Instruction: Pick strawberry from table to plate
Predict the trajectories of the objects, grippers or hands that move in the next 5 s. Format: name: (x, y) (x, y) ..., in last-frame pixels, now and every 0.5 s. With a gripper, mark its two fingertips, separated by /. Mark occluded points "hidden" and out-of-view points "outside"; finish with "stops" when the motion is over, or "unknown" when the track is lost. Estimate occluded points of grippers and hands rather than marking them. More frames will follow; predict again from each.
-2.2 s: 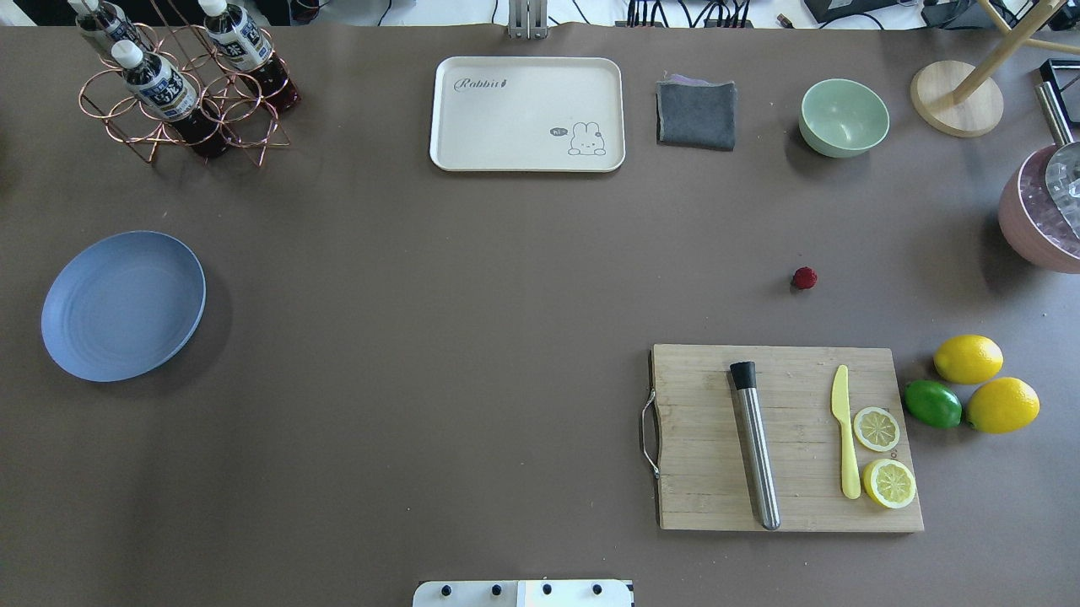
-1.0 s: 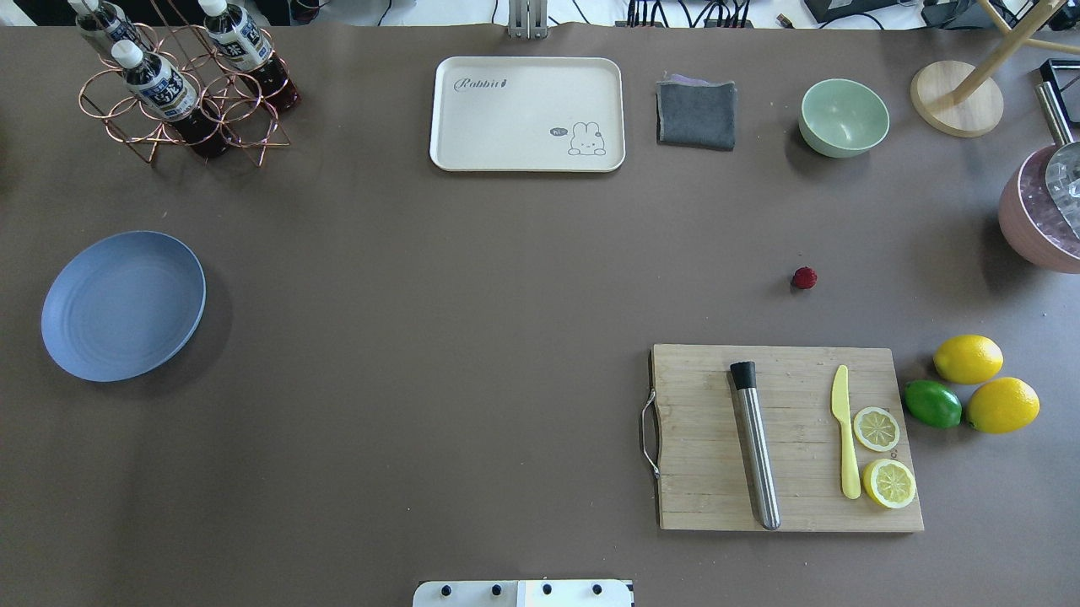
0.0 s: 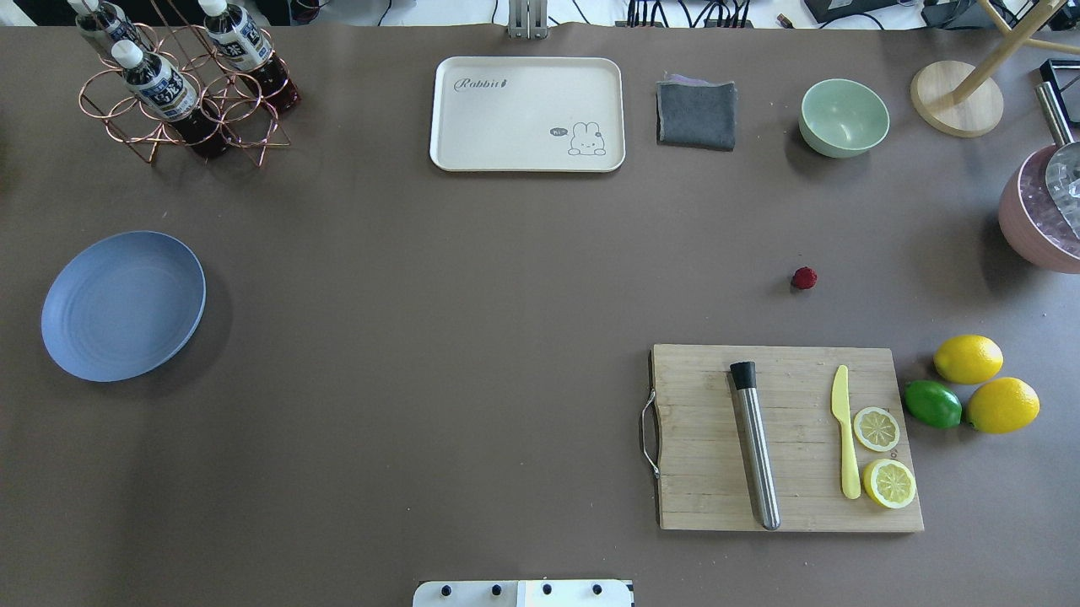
robot's left gripper: outside outside outside (10, 192)/(59, 200) (30, 200)/(77, 208) (30, 202)/(76, 211) (32, 200)/(78, 209) (32, 201)/(78, 210) (21, 220)/(67, 229) (40, 252)/(81, 262) (66, 266)/(100, 274)
robot's right gripper: outside outside outside (1006, 209)/(1072, 215) (868, 226)/(932, 234) (812, 250)/(868, 253) (785, 262)/(835, 264) (776, 265)/(825, 266) (794, 230)/(854, 235) (803, 218)/(864, 222) (804, 217)/(866, 222)

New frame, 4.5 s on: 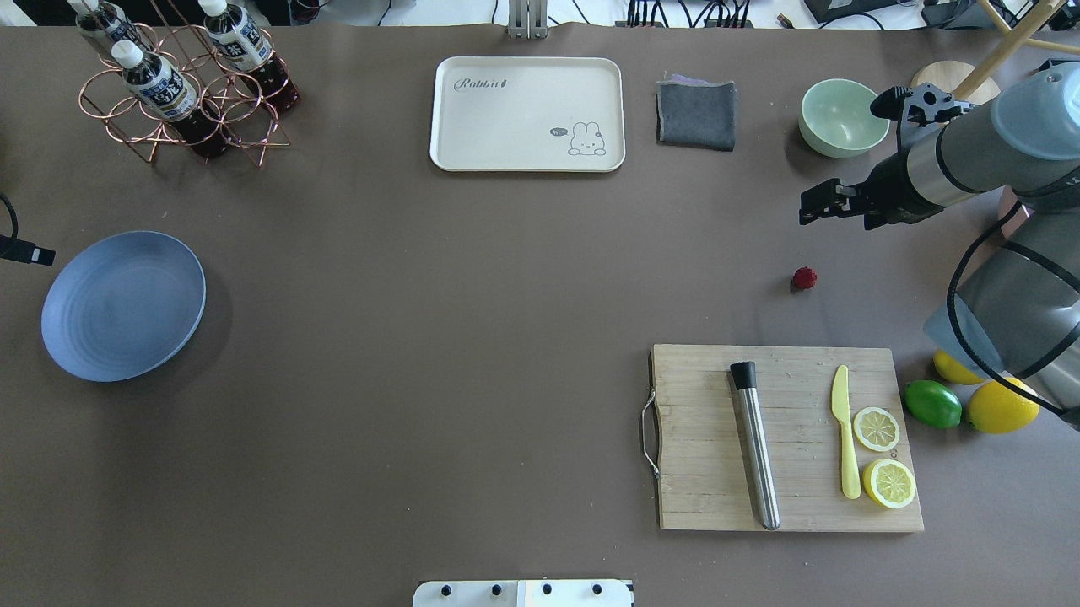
blue plate: (123, 305) (134, 303) (144, 301) (170, 298) (308, 290) (446, 283) (531, 293) stops
robot's left gripper: (36, 250)/(78, 260) (65, 265)/(100, 273) (89, 279)/(106, 283) (121, 270)/(122, 270) (232, 240)/(233, 239) (390, 258)/(391, 257) (463, 295)/(465, 295) (465, 292)/(468, 291) (433, 279)/(464, 276) (259, 230)/(307, 229) (99, 207)/(142, 214)
robot's right gripper: (802, 218)/(863, 223) (804, 217)/(866, 222) (805, 217)/(866, 222) (805, 217)/(866, 222) (804, 217)/(865, 222) (803, 217)/(864, 222) (800, 219)/(861, 224) (797, 220)/(858, 225) (793, 228)/(854, 232) (783, 245)/(843, 247) (780, 257)/(838, 258)

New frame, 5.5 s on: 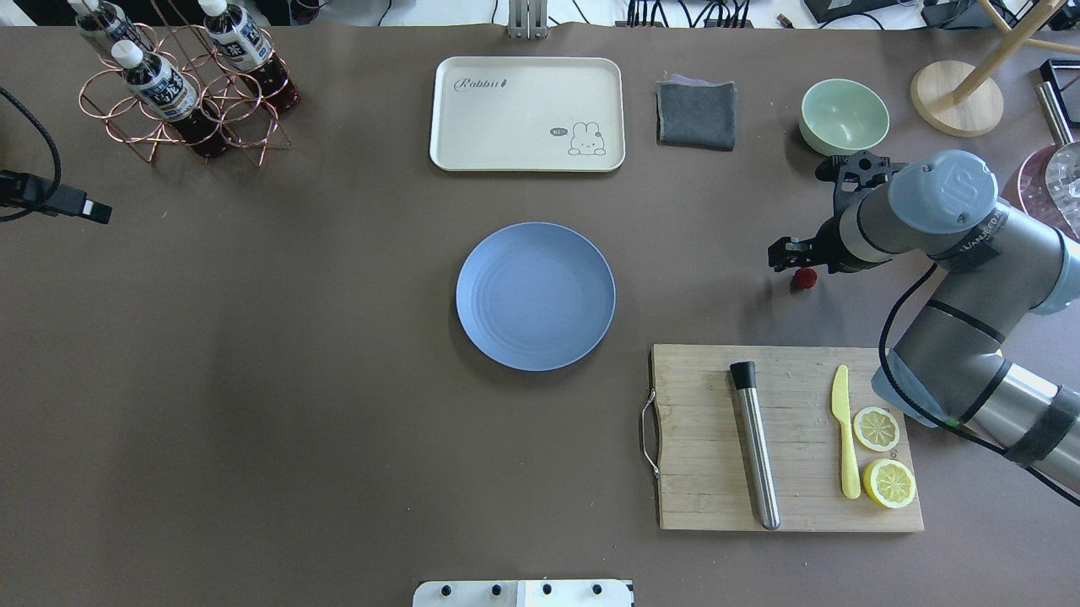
red strawberry: (803, 278) (798, 276) (755, 262) (684, 271) (601, 290) (550, 302) hidden hidden hidden (535, 298) (535, 298)
robot's left gripper: (86, 211)/(129, 218) (86, 211)/(129, 218) (85, 212)/(128, 219) (84, 213)/(127, 220) (81, 217)/(124, 224) (79, 220)/(122, 227) (79, 220)/(123, 227) (80, 220)/(123, 227) (81, 221)/(124, 227) (76, 217)/(119, 224) outside/(39, 194)
robot's right gripper: (778, 265)/(831, 267) (788, 274)/(811, 274) (754, 259)/(775, 260) (653, 244)/(673, 251) (562, 273)/(582, 281) (539, 291)/(558, 298) (526, 288)/(545, 295) (526, 287)/(545, 295) (521, 281)/(556, 294) (516, 249)/(572, 273) (594, 200)/(653, 220)

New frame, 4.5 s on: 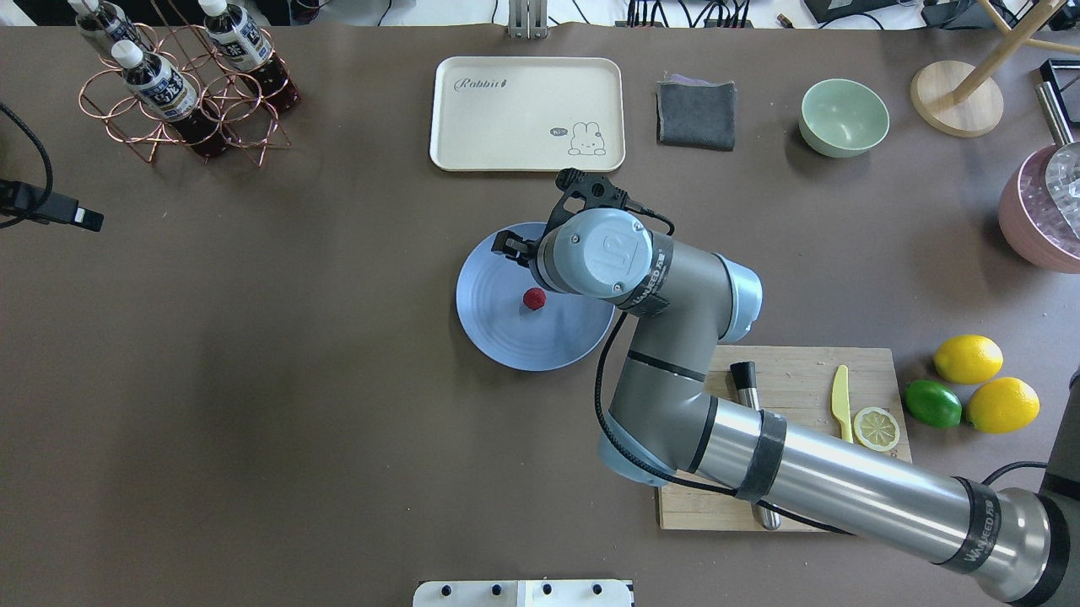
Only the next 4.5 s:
robot's left gripper: (77, 218)/(120, 225) (3, 186)/(48, 197) outside outside outside outside outside outside outside outside
robot's right gripper: (514, 253)/(570, 276) (582, 204)/(641, 224) (763, 188)/(832, 194) (955, 187)/(1033, 177) outside outside outside outside stops

